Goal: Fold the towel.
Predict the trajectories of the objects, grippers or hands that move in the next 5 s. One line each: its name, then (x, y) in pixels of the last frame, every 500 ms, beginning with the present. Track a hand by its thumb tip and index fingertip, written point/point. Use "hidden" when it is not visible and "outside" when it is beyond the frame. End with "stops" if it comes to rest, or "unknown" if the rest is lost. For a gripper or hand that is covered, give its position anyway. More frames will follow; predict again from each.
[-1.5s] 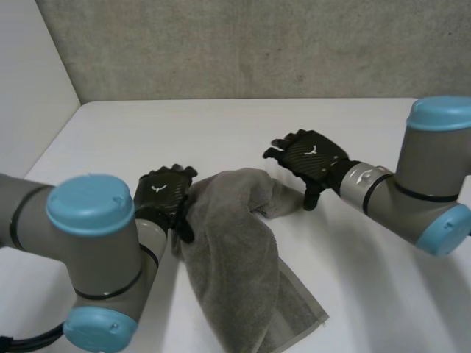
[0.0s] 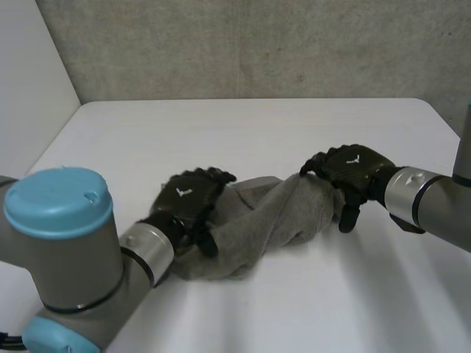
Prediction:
gray towel: (250, 224) (255, 239) (254, 240) (210, 79) (264, 195) (293, 207) (281, 225) (268, 213) (264, 201) (257, 176) (243, 150)
left black robot hand: (211, 254)/(235, 179) (163, 282)/(177, 214) (164, 282)/(175, 248) (133, 57)/(139, 37) (159, 220)/(165, 200) (149, 188)/(160, 174) (153, 163)/(163, 151) (148, 150)/(155, 138) (144, 142)/(149, 130) (139, 143)/(145, 131) (131, 158)/(139, 147)
right black robot hand: (345, 229)/(302, 173) (304, 193)/(263, 135) (283, 220)/(254, 190) (358, 7)/(350, 0) (356, 170)/(341, 151) (381, 167)/(363, 133) (369, 228)/(342, 178) (358, 261)/(337, 227) (360, 229)/(343, 206) (364, 174)/(349, 157) (368, 159)/(351, 146)

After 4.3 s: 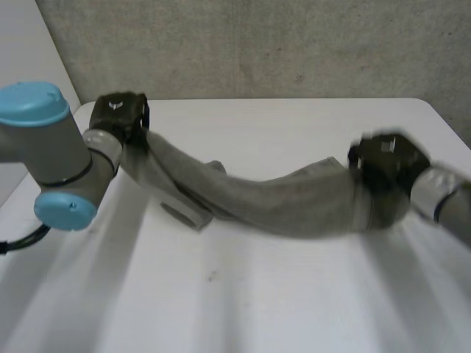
gray towel: (265, 193) (245, 151) (249, 176) (256, 210) (250, 206) (244, 202) (273, 206) (301, 211) (280, 218) (273, 219) (257, 221)
left black robot hand: (142, 140)/(146, 127) (135, 149)/(142, 137) (122, 180)/(132, 170) (112, 209)/(124, 196) (119, 208)/(134, 171) (127, 207)/(144, 146) (132, 215)/(146, 148) (131, 214)/(146, 147) (133, 218)/(149, 149) (136, 218)/(152, 150) (137, 214)/(152, 145)
right black robot hand: (366, 184)/(352, 165) (361, 158)/(345, 143) (389, 178)/(373, 168) (416, 205)/(399, 197) (404, 213)/(386, 193) (393, 222)/(373, 189) (437, 209)/(424, 192) (380, 156)/(366, 140) (265, 235)/(225, 192) (330, 243)/(309, 219) (283, 255)/(256, 231)

